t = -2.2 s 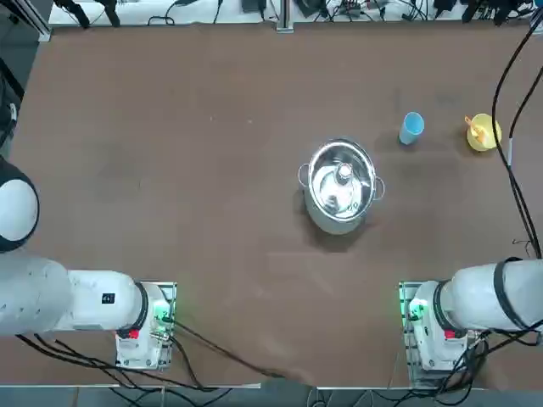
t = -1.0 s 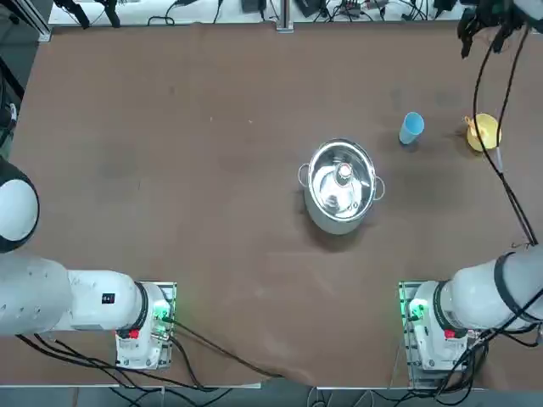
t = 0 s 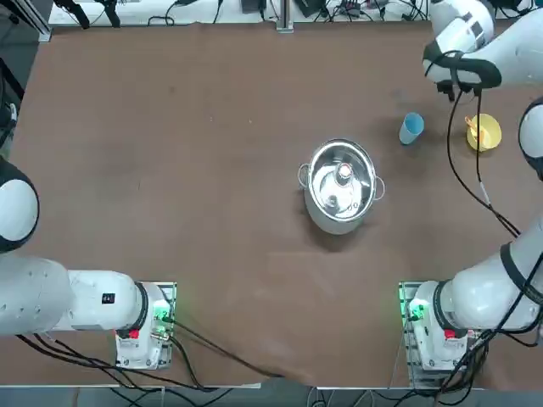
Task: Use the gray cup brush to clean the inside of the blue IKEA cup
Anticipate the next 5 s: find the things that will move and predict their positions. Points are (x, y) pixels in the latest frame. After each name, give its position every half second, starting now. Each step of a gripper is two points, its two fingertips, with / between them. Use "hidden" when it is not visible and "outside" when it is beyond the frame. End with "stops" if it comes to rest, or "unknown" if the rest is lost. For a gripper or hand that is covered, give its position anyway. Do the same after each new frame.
orange-handled cup brush: (476, 130) (476, 130) (476, 130) (476, 130) (476, 130) (476, 130) (476, 130) (476, 130) (477, 130) (478, 128) (483, 114)
right gripper: (451, 102)/(478, 96) (453, 111)/(476, 106) (454, 118)/(475, 114) (455, 121)/(473, 117) (456, 121)/(473, 118) (458, 123)/(473, 119) (461, 124)/(474, 121) (463, 125)/(475, 121) (466, 125)/(475, 122) (470, 121)/(476, 119) (478, 107)/(483, 105)

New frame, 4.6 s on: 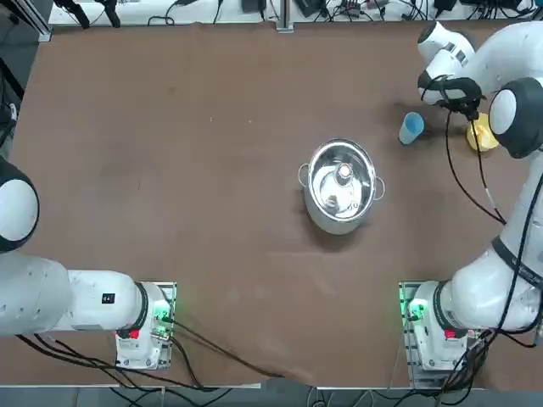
orange-handled cup brush: (478, 128) (484, 109) (490, 89) (461, 85) (433, 81) (428, 96) (424, 103) (420, 111) (416, 118) stops
right gripper: (471, 120)/(476, 119) (480, 103)/(485, 101) (485, 75)/(491, 75) (461, 69)/(467, 68) (436, 62)/(443, 61) (431, 80)/(438, 80) (427, 88)/(433, 88) (423, 96)/(429, 97) (418, 104)/(424, 105) stops

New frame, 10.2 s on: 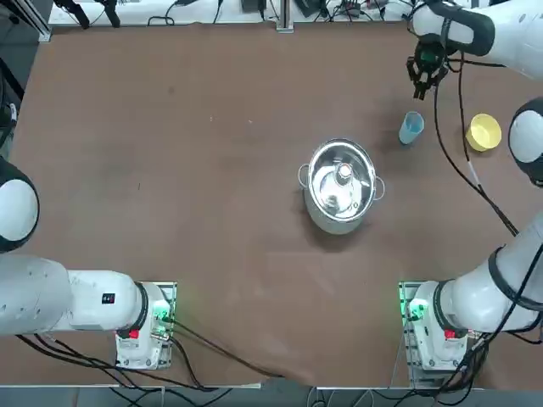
orange-handled cup brush: (414, 114) (410, 116) (412, 120) (417, 122) (420, 122) (418, 118) (410, 115) (408, 119) (412, 122) (421, 123) (418, 114)
right gripper: (416, 98)/(422, 99) (411, 100)/(417, 101) (413, 105)/(419, 106) (419, 106)/(425, 108) (421, 106)/(427, 107) (419, 102)/(425, 103) (411, 100)/(417, 101) (409, 103)/(415, 103) (413, 106)/(419, 107) (422, 108)/(428, 109) (419, 98)/(425, 99)

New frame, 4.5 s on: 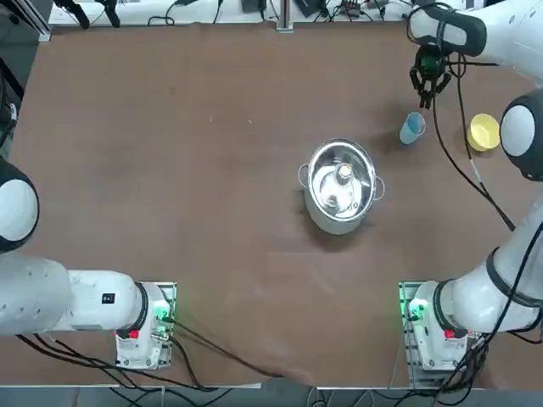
orange-handled cup brush: (421, 123) (418, 114) (415, 105) (415, 99) (422, 99) (428, 100) (460, 100) (481, 107) (489, 116) (488, 121) (486, 124)
right gripper: (422, 108)/(428, 109) (419, 98)/(425, 99) (416, 89)/(422, 90) (416, 81)/(422, 83) (423, 81)/(429, 82) (431, 80)/(437, 81) (461, 80)/(467, 80) (478, 89)/(485, 88) (486, 100)/(493, 98) (486, 107)/(493, 105) (484, 112)/(491, 110)

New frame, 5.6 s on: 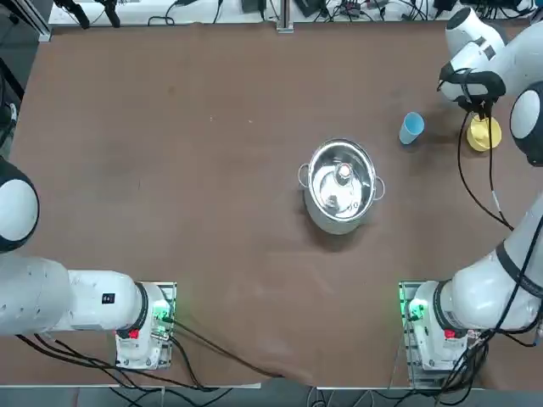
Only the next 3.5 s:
right gripper: (482, 119)/(489, 117) (477, 120)/(495, 114) (470, 123)/(496, 113) (454, 122)/(479, 114) (442, 100)/(468, 95) (438, 63)/(465, 62) (454, 26)/(484, 27) (436, 17)/(467, 11)

